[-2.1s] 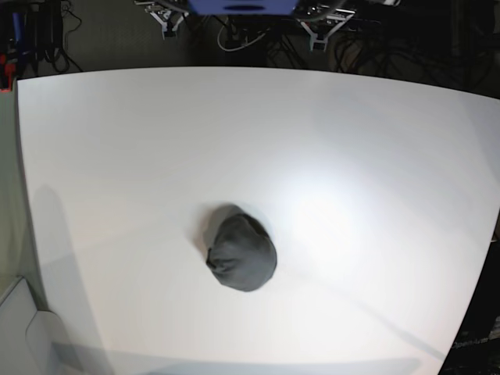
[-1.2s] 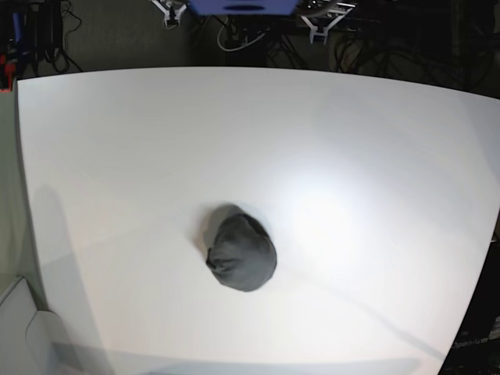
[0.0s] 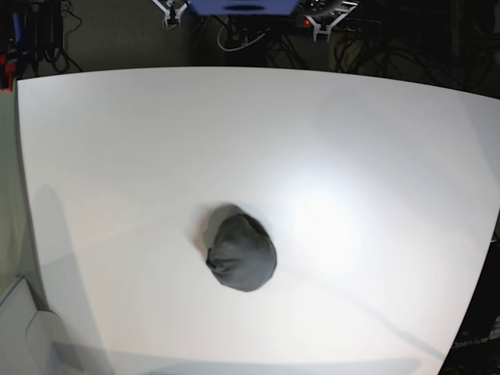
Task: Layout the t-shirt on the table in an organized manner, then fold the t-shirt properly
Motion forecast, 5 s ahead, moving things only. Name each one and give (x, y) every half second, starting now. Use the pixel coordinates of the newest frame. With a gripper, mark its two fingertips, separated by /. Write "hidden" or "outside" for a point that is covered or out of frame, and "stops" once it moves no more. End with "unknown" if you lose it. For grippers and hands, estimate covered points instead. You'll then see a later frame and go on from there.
robot's left gripper: (313, 7)/(313, 7) outside outside outside (357, 6)/(357, 6) (379, 36)/(379, 36) (393, 71)/(393, 71) (396, 101)/(395, 101) (396, 118)/(396, 118) (392, 112)/(391, 112) (396, 148)/(395, 148)
robot's right gripper: outside outside outside outside outside (119, 10)/(118, 10) (99, 74)/(97, 75) (120, 129)/(119, 130) (171, 175)/(169, 175) (197, 222)/(196, 223) (212, 245)/(211, 246)

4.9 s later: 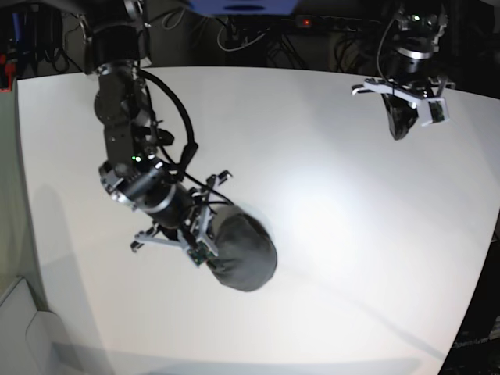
dark grey t-shirt: (242, 254) (242, 254) (240, 254) (234, 253) (193, 256) (206, 253) (230, 247) (242, 242) (249, 240) stops
robot's left gripper: (395, 137)/(395, 137) (400, 204)/(400, 204) (409, 201)/(409, 201) (407, 193)/(407, 193) (408, 195)/(407, 195) (407, 186)/(407, 186) (419, 185)/(419, 185) (405, 178)/(405, 178) (384, 177)/(384, 177) stops
robot's right gripper: (211, 236)/(209, 237) (222, 250)/(221, 251) (252, 275)/(251, 276) (244, 257)/(242, 258) (154, 275)/(153, 275) (197, 255)/(196, 256) (221, 257)/(220, 257) (223, 244)/(222, 245) (226, 219)/(218, 226) (236, 229)/(223, 238) (240, 225)/(227, 233)

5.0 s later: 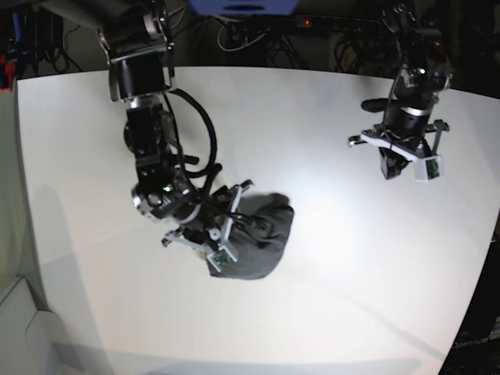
dark grey t-shirt: (249, 240) (249, 240) (249, 240) (248, 237) (223, 242) (199, 231) (200, 225) (205, 226) (209, 227) (198, 223) (198, 221)
robot's left gripper: (385, 176)/(384, 176) (385, 177)/(385, 177) (386, 186)/(386, 186) (387, 190)/(387, 190) (387, 188)/(387, 188) (386, 185)/(386, 185) (387, 180)/(386, 180) (407, 174)/(407, 174) (396, 179)/(395, 179) (391, 181)/(389, 182) (333, 183)/(295, 183)
robot's right gripper: (240, 225)/(227, 233) (244, 230)/(231, 238) (248, 231)/(235, 239) (241, 227)/(239, 228) (216, 285)/(214, 286) (218, 208)/(216, 209) (214, 247)/(212, 249) (206, 300)/(204, 301) (186, 237)/(184, 238) (165, 250)/(160, 252) (138, 242)/(115, 252)

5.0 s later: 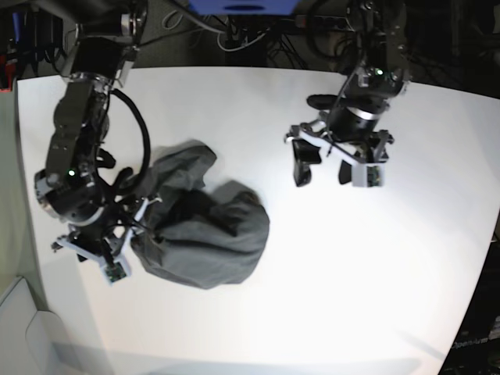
dark grey t-shirt: (198, 221) (198, 221) (198, 221) (198, 222) (205, 225) (252, 223) (341, 213) (349, 207) (350, 204) stops
robot's left gripper: (333, 183)/(295, 183) (250, 170)/(215, 163) (225, 172)/(192, 166) (200, 167)/(168, 157) (225, 192)/(222, 191) (323, 265)/(320, 265) (446, 240)/(444, 241) (428, 153)/(426, 154) (452, 149)/(417, 164) (489, 138)/(456, 160) (486, 110)/(453, 133)
robot's right gripper: (138, 242)/(115, 252) (109, 228)/(86, 238) (105, 214)/(83, 223) (104, 207)/(82, 217) (100, 209)/(78, 219) (106, 210)/(84, 220) (112, 209)/(89, 219) (145, 209)/(124, 222) (190, 235)/(167, 255) (273, 222)/(256, 246) (293, 232)/(277, 254)

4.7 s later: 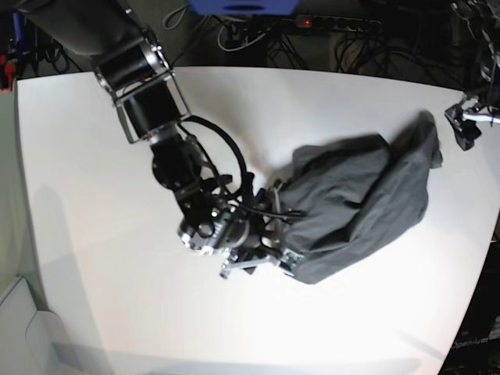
dark grey t-shirt: (352, 202) (352, 202) (330, 218) (275, 257) (229, 272) (222, 208) (225, 200) (230, 194) (230, 193) stops
robot's left gripper: (495, 124)/(462, 147) (485, 110)/(452, 133) (484, 109)/(452, 131) (485, 118)/(453, 141) (485, 124)/(453, 147) (485, 123)/(453, 147) (485, 124)/(453, 147) (486, 122)/(453, 146) (482, 120)/(450, 144) (482, 121)/(450, 145) (483, 124)/(451, 148)
robot's right gripper: (286, 223)/(271, 246) (301, 235)/(286, 258) (298, 223)/(285, 242) (271, 286)/(270, 287) (204, 369)/(202, 371) (277, 193)/(276, 195) (280, 148)/(279, 157) (262, 164)/(260, 196) (259, 236)/(252, 267) (271, 223)/(264, 250) (275, 220)/(268, 246)

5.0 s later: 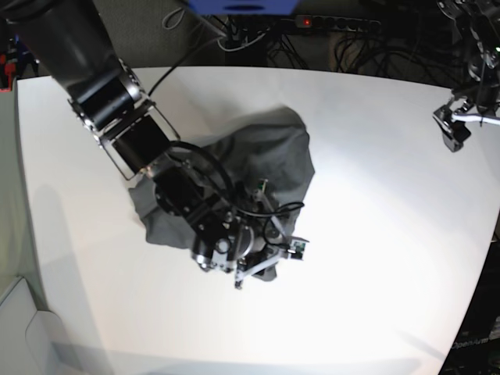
dark grey t-shirt: (232, 191) (230, 229) (227, 267) (188, 261) (168, 232) (166, 223) (166, 223) (166, 223) (166, 223) (166, 223) (187, 219)
robot's left gripper: (483, 124)/(451, 148) (482, 121)/(451, 145) (483, 120)/(451, 144) (483, 122)/(451, 146) (479, 133)/(444, 152) (443, 195)/(402, 205) (320, 243)/(277, 246) (279, 245)/(238, 253) (281, 250)/(239, 257) (266, 249)/(250, 251) (288, 250)/(287, 250)
robot's right gripper: (275, 220)/(268, 246) (272, 234)/(272, 235) (236, 358)/(235, 361) outside (101, 279)/(97, 283) (91, 235)/(62, 254) (99, 198)/(70, 215) (102, 188)/(73, 204) (102, 189)/(73, 206) (102, 189)/(73, 206) (107, 185)/(78, 201)

